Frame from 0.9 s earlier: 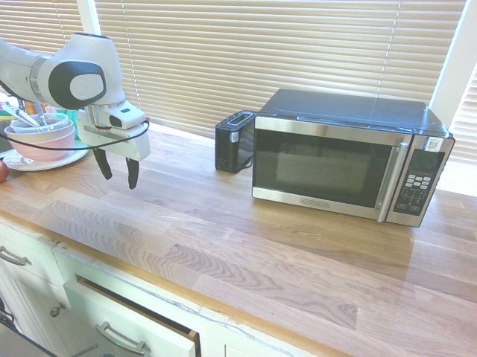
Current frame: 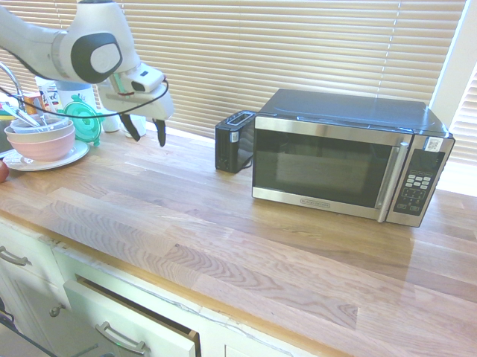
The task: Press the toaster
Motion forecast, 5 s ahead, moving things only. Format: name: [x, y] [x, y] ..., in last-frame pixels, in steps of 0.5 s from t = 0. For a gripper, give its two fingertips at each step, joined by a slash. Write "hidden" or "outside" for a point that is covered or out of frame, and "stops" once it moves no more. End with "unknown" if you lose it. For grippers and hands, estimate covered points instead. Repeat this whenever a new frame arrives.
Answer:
black toaster lever: [222, 134] [222, 134] [222, 134] [222, 134] [222, 134] [222, 134] [222, 134] [222, 134] [222, 139] [222, 144] [222, 150]
gripper: [166, 138]/[143, 133] [199, 118]/[177, 114] [216, 114]/[195, 110] [228, 112]/[207, 107] [233, 115]/[211, 111] [234, 117]/[212, 113] [229, 117]/[216, 115] [227, 119]/[223, 118] [225, 122]/[225, 122] [225, 130]/[225, 130] [225, 143]/[225, 143]

